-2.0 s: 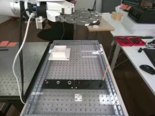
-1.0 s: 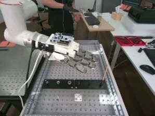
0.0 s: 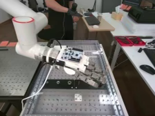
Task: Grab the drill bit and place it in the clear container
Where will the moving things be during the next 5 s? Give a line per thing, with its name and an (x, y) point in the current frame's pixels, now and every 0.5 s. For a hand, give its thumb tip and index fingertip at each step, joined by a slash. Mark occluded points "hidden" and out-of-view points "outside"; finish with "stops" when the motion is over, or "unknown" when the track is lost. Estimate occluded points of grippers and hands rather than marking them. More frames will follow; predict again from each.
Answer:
white and grey robot hand: (92, 69)/(105, 75) (94, 73)/(108, 77) (96, 76)/(109, 81) (96, 78)/(111, 83) (97, 78)/(112, 83) (96, 78)/(112, 83) (94, 79)/(111, 83) (93, 79)/(110, 84) (93, 80)/(111, 84) stops
human hand in black glove on the left: (78, 14)/(83, 16) (79, 15)/(83, 18) (80, 17)/(84, 19) (81, 18)/(85, 20) (81, 18)/(85, 21) stops

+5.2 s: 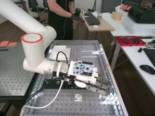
white and grey robot hand: (92, 81)/(110, 85) (91, 80)/(109, 84) (91, 80)/(108, 83) (90, 80)/(107, 84) (91, 79)/(110, 83) (90, 80)/(111, 84) (90, 81)/(112, 84) (90, 81)/(113, 84) (90, 80)/(113, 84) (91, 78)/(113, 82) (92, 68)/(116, 68)
human hand in black glove on the left: (81, 19)/(85, 22) (81, 19)/(85, 21) (80, 18)/(84, 21) (80, 19)/(84, 21) (81, 19)/(85, 21) (81, 19)/(85, 21) (81, 19)/(85, 22) (81, 19)/(85, 22) (81, 18)/(86, 21) (82, 16)/(86, 18) (80, 8)/(85, 10)
bare human hand on the right: (78, 21)/(76, 23) (78, 21)/(76, 23) (78, 20)/(76, 23) (78, 21)/(76, 23) (78, 21)/(76, 23) (78, 21)/(76, 23) (78, 21)/(76, 23) (78, 21)/(76, 23) (79, 20)/(76, 23) (80, 19)/(77, 22) (79, 18)/(77, 22)

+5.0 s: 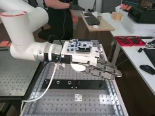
thin dark drill bit: hidden (90, 56) (88, 41) (86, 38) (86, 43) (86, 49) (86, 52) (86, 54) stops
white and grey robot hand: (92, 68)/(116, 67) (89, 52)/(115, 44) (86, 39)/(110, 29) (85, 36)/(106, 29) (86, 42)/(104, 38) (86, 47)/(103, 45) (88, 46)/(104, 44) (89, 42)/(104, 41) (88, 33)/(103, 33) (84, 27)/(100, 29) (81, 23)/(98, 27)
human hand in black glove on the left: (80, 8)/(85, 10) (79, 2)/(84, 4) (79, 0)/(84, 2) (79, 3)/(84, 5) (80, 8)/(85, 10) (81, 10)/(85, 12) (81, 9)/(85, 11) (79, 5)/(84, 7) (76, 1)/(81, 3) outside outside
bare human hand on the right: (79, 18)/(77, 22) (78, 17)/(76, 21) outside outside (81, 16)/(79, 19) (80, 15)/(79, 19) (83, 17)/(83, 20) (87, 19)/(90, 20) (89, 20)/(93, 20) stops

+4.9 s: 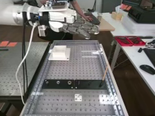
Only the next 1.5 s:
white and grey robot hand: (81, 23)/(98, 27) (81, 22)/(98, 26) (82, 19)/(99, 22) (80, 14)/(97, 17)

